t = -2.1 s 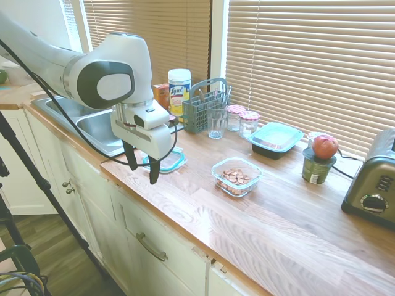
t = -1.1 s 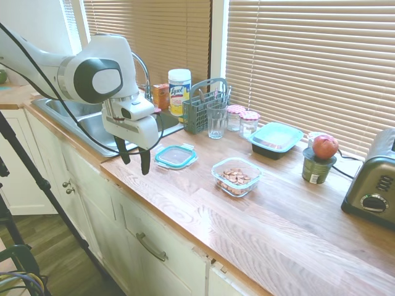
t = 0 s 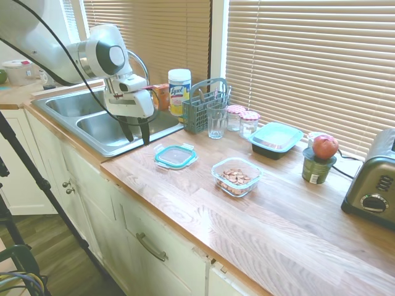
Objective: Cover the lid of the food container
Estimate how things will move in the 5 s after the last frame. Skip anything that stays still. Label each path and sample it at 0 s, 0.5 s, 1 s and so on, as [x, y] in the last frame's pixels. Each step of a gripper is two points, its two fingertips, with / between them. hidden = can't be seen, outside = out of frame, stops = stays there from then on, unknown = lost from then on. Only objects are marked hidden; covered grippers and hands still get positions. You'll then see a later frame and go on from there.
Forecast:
gripper: [147, 142]/[133, 139] [156, 137]/[142, 136] [161, 140]/[148, 140] [165, 143]/[152, 143] [169, 147]/[156, 147] [172, 149]/[158, 149] [171, 148]/[158, 149] [169, 149]/[160, 151] [167, 152]/[164, 152] [166, 152]/[165, 152] [162, 146]/[162, 146]

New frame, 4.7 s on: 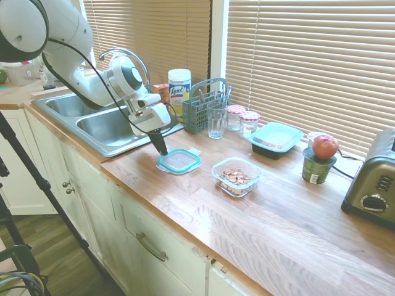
clear lid with teal rim: [179, 160] [176, 157] [173, 148] [172, 141] [181, 136] [194, 133] [201, 130] [207, 132] [213, 140] [219, 146] [224, 149]
gripper: [164, 152]/[164, 152] [161, 142]/[161, 142] [163, 128]/[163, 128] [166, 119]/[166, 119] [177, 113]/[177, 113] [192, 109]/[192, 109] [196, 105]/[196, 105] [206, 109]/[206, 109] [213, 116]/[213, 116] [221, 124]/[221, 124] [231, 131]/[231, 131]

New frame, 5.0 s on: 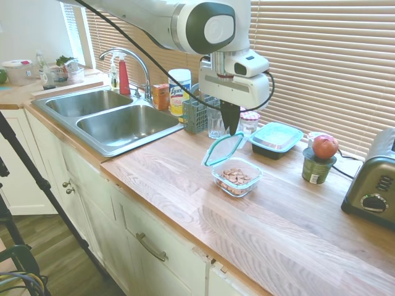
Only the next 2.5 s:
clear lid with teal rim: [224, 149] [232, 154] [233, 160] [234, 166] stops
gripper: [231, 131]/[231, 131] [240, 141]/[240, 141] [244, 154]/[244, 154] [251, 170]/[251, 170] [252, 175]/[252, 175] [253, 177]/[249, 174]

